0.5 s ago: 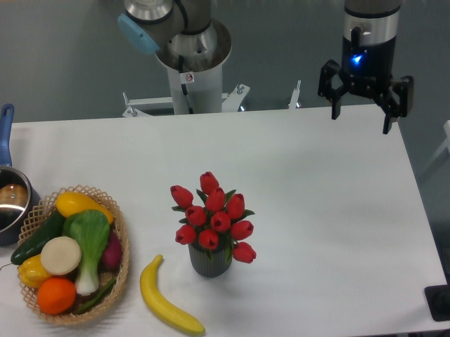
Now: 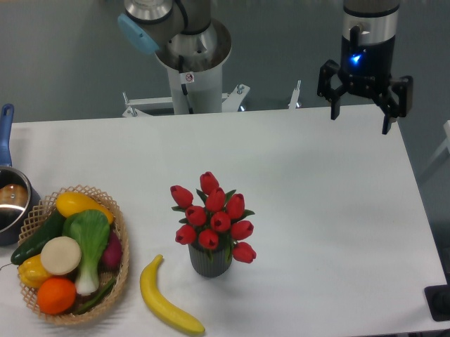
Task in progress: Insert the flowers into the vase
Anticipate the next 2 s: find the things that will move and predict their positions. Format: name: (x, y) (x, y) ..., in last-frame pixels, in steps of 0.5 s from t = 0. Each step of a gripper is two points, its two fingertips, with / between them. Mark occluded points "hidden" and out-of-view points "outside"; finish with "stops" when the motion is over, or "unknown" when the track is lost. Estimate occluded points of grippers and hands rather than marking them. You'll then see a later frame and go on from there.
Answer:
gripper: (384, 130)/(337, 118) (384, 130)/(337, 118) (380, 136)/(332, 129) (366, 150)/(317, 143) (365, 150)/(316, 144)

